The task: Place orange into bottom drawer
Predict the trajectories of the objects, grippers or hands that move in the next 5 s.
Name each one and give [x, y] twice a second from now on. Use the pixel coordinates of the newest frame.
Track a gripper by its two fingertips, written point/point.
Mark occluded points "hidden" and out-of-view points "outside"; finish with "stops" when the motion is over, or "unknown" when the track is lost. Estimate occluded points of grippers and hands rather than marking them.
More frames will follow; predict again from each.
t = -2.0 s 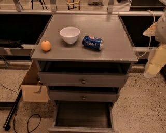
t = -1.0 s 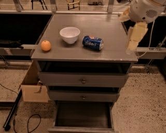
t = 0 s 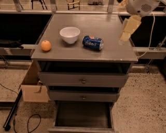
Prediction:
robot gripper: [121, 43]/[117, 10] [103, 35]/[107, 4] [95, 29]/[102, 0] [92, 29]/[100, 1] [83, 28]/[89, 1] [70, 28]/[73, 1] [65, 28]/[68, 1] [62, 32]/[65, 5] [59, 36]/[60, 11] [55, 40]/[56, 16] [51, 42]/[52, 20]

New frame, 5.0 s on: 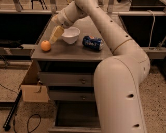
orange: [46, 46] [46, 46] [46, 46] [46, 45] [46, 44] [45, 44] [45, 44] [50, 44] [54, 45] [60, 50] [65, 54]
robot gripper: [51, 42]/[52, 20] [48, 49]/[50, 27] [46, 52]/[49, 30] [46, 48]/[47, 35] [46, 45]/[46, 37] [46, 45]/[46, 38] [46, 45]/[46, 38] [50, 45]/[51, 38] [55, 46]/[55, 39] [60, 51]/[61, 43] [66, 57]/[67, 48]

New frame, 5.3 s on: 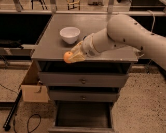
orange: [69, 57] [70, 66] [71, 74] [72, 80] [71, 90] [71, 100] [72, 101] [74, 101] [79, 101] [83, 102] [84, 106]
robot gripper: [70, 60]/[71, 51] [71, 69]/[73, 59] [72, 77]/[75, 67] [72, 84]/[76, 74] [71, 94]/[76, 85] [70, 105]/[76, 96] [71, 106]/[77, 98] [73, 105]/[79, 97] [78, 105]/[83, 97] [83, 106]/[87, 99] [84, 110]/[88, 103]

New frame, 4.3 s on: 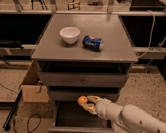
orange: [83, 101] [84, 105] [84, 109] [85, 112] [85, 114] [87, 114] [87, 113] [86, 113] [84, 108] [84, 109] [84, 110]
robot gripper: [82, 105]/[87, 97] [83, 109]/[88, 101] [84, 112]/[89, 105] [85, 115]/[89, 109] [85, 117]/[89, 111] [87, 117]/[91, 112] [87, 116]/[91, 111] [86, 115]/[89, 110] [84, 110]/[87, 106] [84, 110]/[87, 107] [83, 111]/[86, 107]

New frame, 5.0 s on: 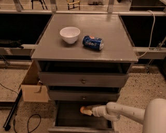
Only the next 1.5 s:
orange: [84, 110] [84, 114] [63, 109] [63, 112]
robot gripper: [83, 111]/[86, 107] [84, 116]/[87, 112] [85, 115]/[85, 113] [86, 115]/[85, 113]

